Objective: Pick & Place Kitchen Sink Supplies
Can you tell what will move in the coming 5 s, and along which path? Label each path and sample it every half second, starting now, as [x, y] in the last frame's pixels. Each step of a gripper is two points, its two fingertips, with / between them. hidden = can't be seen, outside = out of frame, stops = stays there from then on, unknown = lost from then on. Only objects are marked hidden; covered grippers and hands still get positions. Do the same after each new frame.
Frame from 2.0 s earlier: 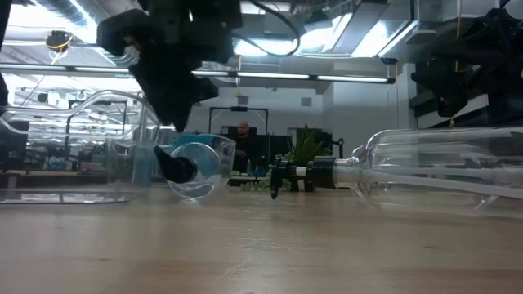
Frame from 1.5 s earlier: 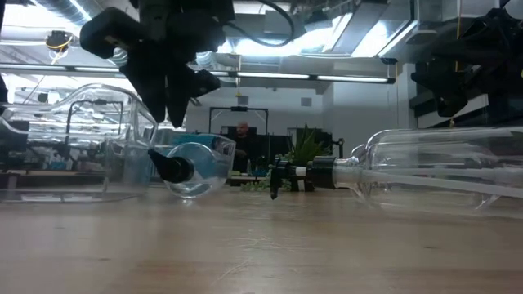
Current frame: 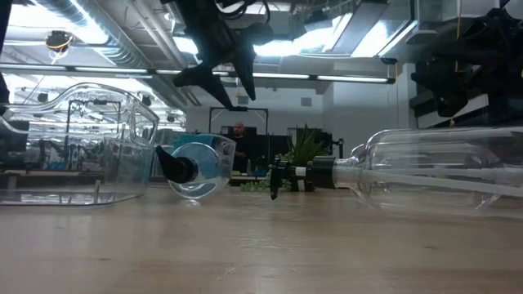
robot's left gripper: [232, 110]/[252, 101] [225, 114]/[247, 106] [228, 137]/[261, 124] [221, 141]/[261, 125] [245, 133]/[280, 116] [236, 133]/[270, 121] [212, 125]/[253, 114] [186, 142]/[235, 141] [175, 163]/[225, 168] [175, 187]/[226, 194] [185, 187]/[220, 191]

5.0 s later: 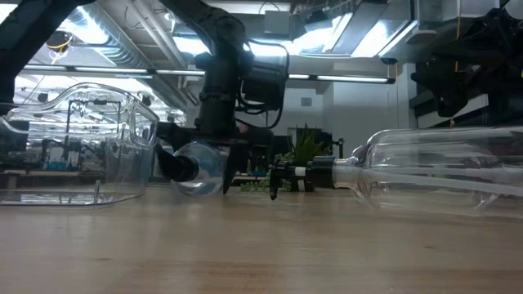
clear soap bottle with black pump: [194, 167] [217, 112] [201, 60] [152, 29] [59, 29] [32, 70] [39, 127] [41, 144] [42, 161] [43, 167] [43, 167]
robot's left gripper: [185, 187]/[220, 191] [209, 134]/[242, 135] [196, 78]/[230, 78] [166, 54]/[197, 47] [59, 50]/[82, 45] [40, 102]/[32, 97] [66, 145]/[52, 142] [71, 146]/[49, 141] [56, 128]/[52, 110] [146, 66]/[166, 32] [208, 28]/outside

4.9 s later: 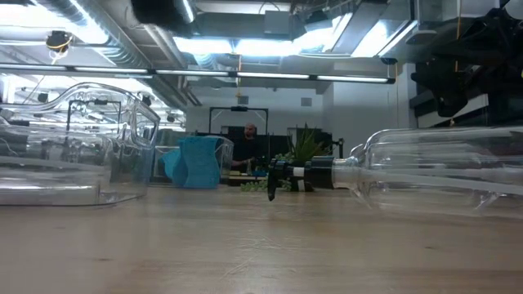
clear soap bottle with black pump: [418, 172] [418, 172] [418, 172] [418, 172] [418, 172] [418, 172] [417, 172] [419, 138] [421, 118] [424, 138] [429, 153]
robot's left gripper: [192, 37]/outside [249, 22]/outside [265, 54]/[276, 24] [290, 120]/[281, 112] [319, 156]/[298, 159] [337, 176]/[319, 184] [332, 187]/[323, 194] [295, 149]/[290, 145] [265, 87]/[260, 79] [261, 101]/[255, 94] [284, 128]/[278, 122]

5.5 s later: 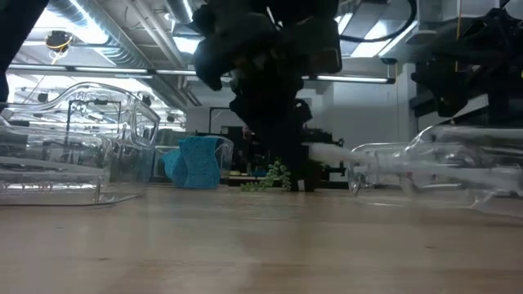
clear soap bottle with black pump: [433, 167] [443, 169] [451, 168] [457, 157] [462, 147] stops
robot's left gripper: [302, 172]/[297, 168] [322, 186]/[319, 183] [340, 185]/[337, 183] [369, 166]/[370, 161] [375, 162]/[379, 154] [372, 164]/[379, 157] [373, 163]/[380, 156] [373, 163]/[380, 155] [373, 164]/[380, 155] [372, 164]/[380, 156] [378, 160]/[386, 151]
robot's right gripper: [439, 44]/[419, 69] [439, 43]/[419, 69] [439, 44]/[419, 69] [435, 35]/[420, 70] [455, 21]/[441, 62] [508, 3]/[473, 45] outside/[520, 72] outside outside/[511, 67] outside/[508, 94] outside/[488, 129]

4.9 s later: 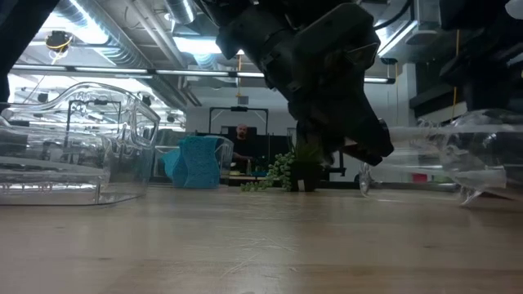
clear soap bottle with black pump: [461, 147] [461, 146] [449, 130] [417, 104] [389, 94] [360, 85] [333, 50] [310, 20] [301, 11] [293, 12] [293, 14]
clear soap bottle with black pump: [440, 176] [439, 176] [437, 176] [432, 175] [422, 175] [411, 175] [387, 173] [358, 171] [301, 170] [200, 163] [77, 154]
robot's left gripper: [377, 160]/[386, 152] [378, 160]/[387, 151] [360, 141]/[369, 126] [318, 85]/[327, 67] [316, 81]/[331, 57] [309, 66]/[329, 27] [266, 8]/outside [237, 8]/outside [259, 2]/outside outside outside
robot's right gripper: outside/[488, 116] outside/[490, 168] outside/[485, 150] [413, 104]/[389, 106] [377, 89]/[358, 91] [368, 89]/[351, 91] [337, 49]/[329, 60] outside/[298, 19] outside/[290, 1] outside/[286, 3] outside/[284, 7]

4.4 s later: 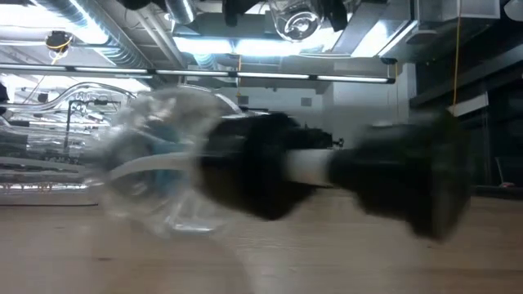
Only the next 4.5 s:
clear soap bottle with black pump: [225, 165] [101, 156] [8, 146] [36, 131] [59, 123] [52, 123] [31, 123] [31, 123] [18, 126] [19, 125]
robot's right gripper: outside/[286, 3] outside/[284, 7] outside/[285, 8] outside/[285, 8] outside/[285, 8] outside/[285, 8] outside/[285, 8] outside/[286, 11] outside outside

